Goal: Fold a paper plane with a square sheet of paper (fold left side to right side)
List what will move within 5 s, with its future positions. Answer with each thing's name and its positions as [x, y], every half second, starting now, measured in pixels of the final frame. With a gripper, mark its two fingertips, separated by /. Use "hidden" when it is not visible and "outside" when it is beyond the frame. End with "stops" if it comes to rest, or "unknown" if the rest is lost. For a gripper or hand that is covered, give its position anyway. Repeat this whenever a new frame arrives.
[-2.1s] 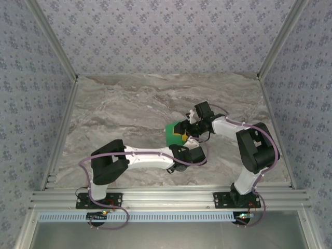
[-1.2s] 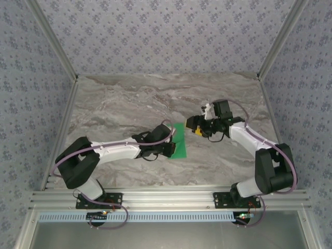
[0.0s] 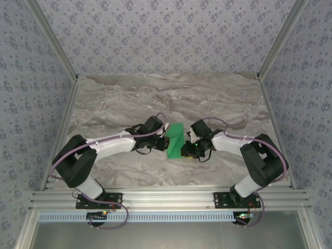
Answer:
robot's right gripper: [182, 156]/[185, 156] [182, 156]/[185, 156] [182, 156]/[185, 157] [182, 156]/[185, 156] [182, 156]/[185, 157] [183, 152]/[186, 153] [177, 142]/[178, 143] [173, 141]/[174, 141] [175, 143]/[176, 143] stops

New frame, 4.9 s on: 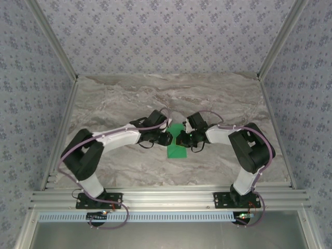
robot's left gripper: [167, 140]/[170, 141] [174, 150]/[176, 151] [173, 155]/[176, 155] [172, 156]/[175, 156] [172, 157]/[174, 157] [165, 159]/[167, 159] [169, 155]/[171, 155] [168, 155]/[170, 155] [168, 155]/[170, 155] [169, 155]/[171, 155] [170, 154]/[172, 154]
robot's right gripper: [176, 144]/[177, 144] [176, 144]/[177, 144] [176, 144]/[177, 144] [176, 144]/[177, 144] [176, 144]/[177, 144] [176, 144]/[177, 144] [176, 144]/[177, 145] [176, 143]/[176, 143] [173, 150]/[174, 150] [175, 150]/[176, 150] [180, 145]/[180, 145]

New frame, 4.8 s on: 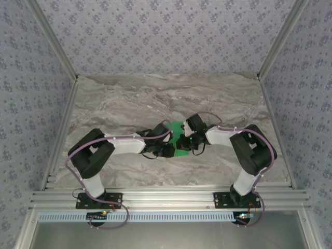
robot's left gripper: [170, 154]/[172, 154] [171, 154]/[173, 154] [171, 154]/[173, 154] [171, 154]/[173, 154] [175, 149]/[177, 149] [175, 149]/[177, 149] [172, 152]/[173, 152] [174, 148]/[176, 148] [176, 150]/[178, 150] [170, 155]/[171, 155] [163, 152]/[166, 152]
robot's right gripper: [177, 148]/[178, 148] [181, 143]/[182, 143] [188, 135]/[188, 135] [179, 142]/[179, 143] [179, 142]/[179, 143] [179, 143]/[179, 143] [179, 143]/[179, 143] [179, 144]/[179, 144] [179, 144]/[179, 144] [179, 144]/[179, 144] [178, 142]/[180, 142]

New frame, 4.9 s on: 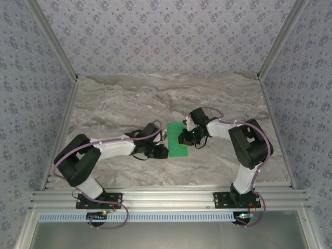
green paper sheet: [177, 140] [177, 140] [177, 140] [177, 140] [177, 140] [178, 134] [177, 119] [171, 113] [172, 114] [172, 115] [173, 125]
robot's left gripper: [164, 156]/[167, 156] [167, 139]/[173, 138] [172, 139]/[173, 139] [169, 142]/[169, 142] [170, 140]/[170, 140] [167, 137]/[171, 137] [156, 127]/[166, 125] [165, 126]/[171, 126] [170, 125]/[171, 125] [170, 128]/[170, 128] [164, 138]/[164, 138]
robot's right gripper: [178, 143]/[179, 143] [180, 133]/[189, 134] [182, 138]/[190, 139] [181, 139]/[189, 142] [176, 136]/[183, 139] [178, 138]/[179, 139] [181, 122]/[181, 122] [175, 117]/[175, 117] [173, 115]/[174, 116] [186, 116]/[193, 118] [221, 127]/[238, 133]

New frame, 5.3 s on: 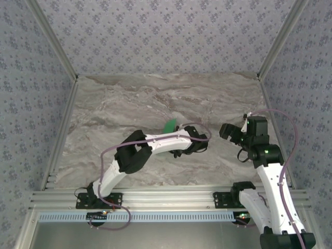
green paper sheet: [168, 134] [168, 142] [173, 141] [176, 140] [176, 140] [176, 140] [177, 140] [178, 140] stops
robot's left gripper: [164, 144]/[164, 144] [166, 149]/[169, 151] [172, 146]/[180, 150] [172, 140]/[184, 142] [161, 141]/[172, 138] [167, 141]/[174, 139] [170, 141]/[172, 140] [171, 141]/[172, 141] [171, 141]/[172, 141] [166, 139]/[172, 137] [168, 133]/[172, 132]
robot's right gripper: [224, 129]/[242, 135] [225, 131]/[244, 137] [223, 133]/[242, 139] [210, 136]/[225, 141] [189, 140]/[201, 141] [187, 144]/[200, 142] [179, 163]/[191, 151] [171, 166]/[178, 151] [170, 154]/[172, 149] [172, 156]/[172, 156] [172, 156]/[172, 156]

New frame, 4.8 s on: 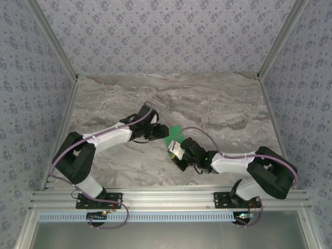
robot's left gripper: [162, 136]/[168, 134] [174, 135]/[178, 134] [177, 137]/[180, 137] [178, 137]/[180, 137] [178, 137]/[180, 137] [178, 137]/[181, 137] [178, 137]/[180, 137] [178, 137]/[180, 137] [178, 137]/[181, 137] [170, 132]/[174, 132] [174, 146]/[177, 145]
robot's right gripper: [173, 158]/[173, 157] [172, 156]/[172, 156] [174, 152]/[174, 152] [178, 148]/[178, 148] [181, 147]/[181, 147] stops

